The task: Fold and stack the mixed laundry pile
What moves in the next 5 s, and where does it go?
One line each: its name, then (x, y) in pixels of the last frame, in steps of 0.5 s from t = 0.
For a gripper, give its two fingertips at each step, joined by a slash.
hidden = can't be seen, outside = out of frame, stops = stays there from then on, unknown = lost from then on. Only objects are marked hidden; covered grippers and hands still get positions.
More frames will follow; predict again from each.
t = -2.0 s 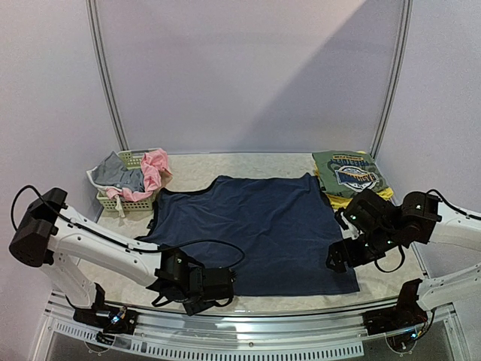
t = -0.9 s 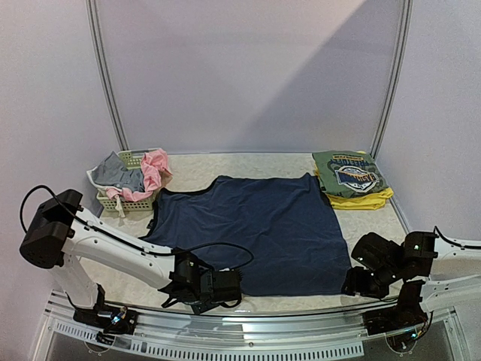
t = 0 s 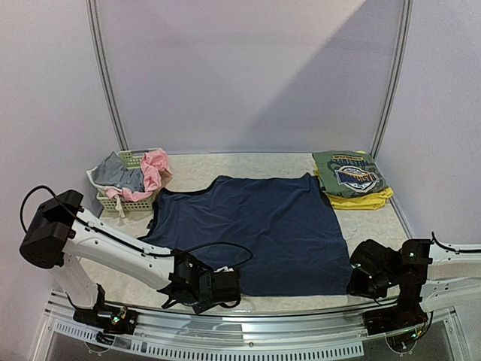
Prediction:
navy blue tank top: (249, 236) (249, 236) (247, 233) (247, 237) (247, 237) (247, 237) (247, 236) (245, 232) (243, 226) (241, 221) (241, 220)
robot's left gripper: (205, 290)/(205, 290) (204, 286)/(204, 286) (194, 280)/(194, 280) (182, 278)/(183, 279) (193, 279)/(202, 290) (202, 286)/(205, 291) (197, 288)/(197, 288) (200, 276)/(200, 277) (197, 247)/(197, 248) (197, 233)/(197, 234) (198, 230)/(198, 230)
robot's right gripper: (347, 289)/(357, 291) (353, 286)/(354, 286) (359, 271)/(360, 272) (350, 278)/(351, 278) (348, 279)/(349, 279) (348, 280)/(348, 281) (347, 280)/(348, 281) (351, 262)/(351, 262) (353, 238)/(353, 239) (351, 229)/(351, 229) (344, 225)/(345, 225)

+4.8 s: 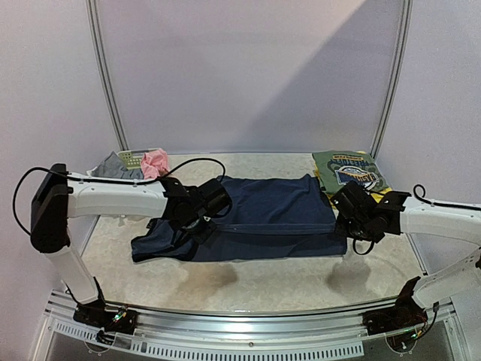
navy blue tank top: (241, 220) (241, 220) (241, 220) (241, 220) (241, 220) (241, 220) (241, 220) (242, 225) (244, 231) stops
robot's left gripper: (198, 228)/(198, 228) (199, 231)/(199, 231) (178, 212)/(200, 224) (168, 235)/(189, 243) (178, 246)/(197, 254) (183, 248)/(198, 254) (192, 252)/(192, 252) (183, 238)/(183, 238) (192, 266)/(192, 266) (182, 254)/(202, 266) (184, 210)/(203, 217)
robot's right gripper: (347, 225)/(348, 225) (341, 227)/(342, 227) (329, 210)/(352, 217) (338, 230)/(355, 237) (329, 247)/(343, 252) (337, 245)/(346, 249) (339, 246)/(340, 246) (350, 224)/(350, 225) (353, 258)/(355, 259) (350, 249)/(364, 253) (321, 208)/(338, 210)

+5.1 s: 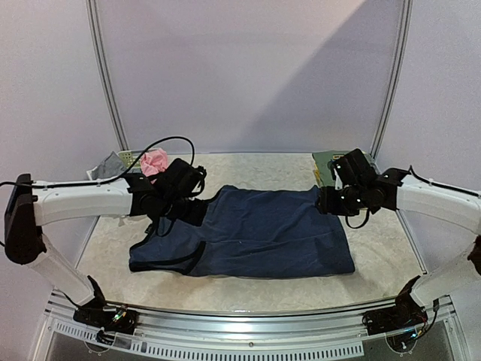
navy blue tank top: (245, 234) (245, 234) (245, 234) (244, 234) (241, 233) (235, 229) stops
robot's left gripper: (187, 205)/(205, 213) (198, 184)/(211, 189) (213, 188)/(223, 191) (221, 189)/(225, 191) (211, 195)/(211, 195) (196, 198)/(196, 198) (196, 197)/(196, 197) (196, 197)/(196, 197) (196, 197)/(196, 197) (197, 193)/(197, 193) (195, 187)/(195, 187)
robot's right gripper: (316, 205)/(333, 206) (302, 205)/(318, 205) (299, 206)/(315, 206) (297, 206)/(312, 206) (292, 196)/(308, 196) (285, 172)/(299, 174) (294, 170)/(306, 174) (296, 174)/(303, 176) (299, 176)/(304, 178) (302, 178)/(303, 178) (308, 170)/(308, 170)

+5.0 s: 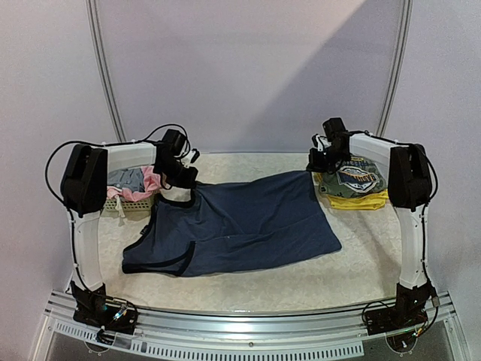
navy blue tank top: (236, 226) (235, 228) (233, 231) (231, 233) (229, 236) (228, 236) (228, 236) (230, 238) (239, 245) stops
robot's left gripper: (195, 187)/(195, 187) (196, 193)/(196, 193) (196, 205)/(196, 205) (195, 210)/(195, 210) (188, 223)/(196, 226) (193, 198)/(202, 200) (199, 208)/(205, 210) (198, 220)/(204, 221) (211, 218)/(217, 219) (202, 194)/(214, 198) (181, 181)/(191, 182)
robot's right gripper: (308, 169)/(308, 169) (313, 175)/(313, 175) (317, 181)/(318, 181) (322, 193)/(323, 193) (320, 198)/(328, 199) (304, 181)/(312, 182) (297, 201)/(304, 201) (306, 210)/(313, 210) (322, 230)/(329, 232) (315, 207)/(326, 209) (302, 220)/(313, 220)

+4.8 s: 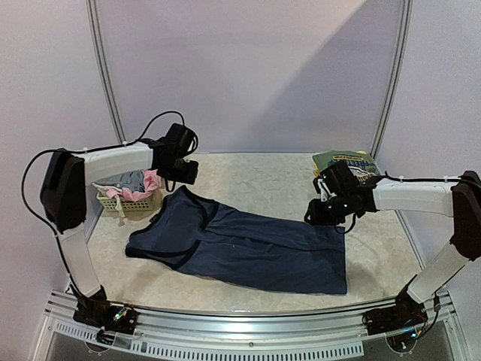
navy blue tank top: (237, 247) (237, 247) (237, 247) (237, 247) (237, 247) (237, 247) (237, 247) (242, 245) (248, 241) (243, 245) (241, 247)
robot's left gripper: (183, 176)/(194, 178) (180, 183)/(190, 185) (183, 188)/(188, 189) (184, 189)/(184, 189) (174, 188)/(175, 188) (158, 197)/(170, 197) (188, 216)/(199, 219) (209, 244)/(217, 247) (212, 227)/(218, 230) (203, 214)/(209, 216) (191, 211)/(201, 215)
robot's right gripper: (305, 219)/(317, 219) (296, 226)/(307, 226) (293, 229)/(304, 229) (292, 229)/(303, 229) (294, 230)/(305, 229) (295, 229)/(306, 228) (296, 228)/(308, 227) (300, 236)/(311, 235) (304, 242)/(316, 241) (283, 273)/(296, 269) (263, 209)/(283, 206)

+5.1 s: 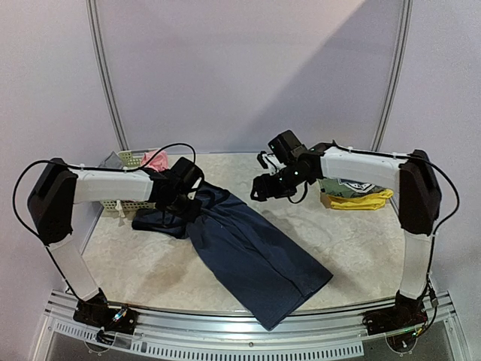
navy blue tank top: (241, 247) (241, 247) (243, 246) (250, 249) (251, 249) (251, 249) (252, 250) (252, 250) (252, 250) (252, 250) (258, 245)
robot's left gripper: (185, 210)/(197, 215) (164, 214)/(178, 217) (184, 204)/(194, 206) (205, 194)/(214, 196) (190, 182)/(206, 187) (182, 190)/(200, 198) (187, 192)/(206, 201) (189, 193)/(207, 203) (188, 193)/(207, 203) (185, 194)/(204, 203) (172, 195)/(189, 201)
robot's right gripper: (252, 198)/(271, 195) (251, 213)/(266, 212) (270, 233)/(283, 233) (274, 260)/(288, 259) (264, 194)/(281, 193) (249, 178)/(262, 180) (245, 182)/(255, 186) (247, 186)/(256, 190) (253, 185)/(261, 189) (247, 192)/(251, 194) (271, 190)/(271, 190)

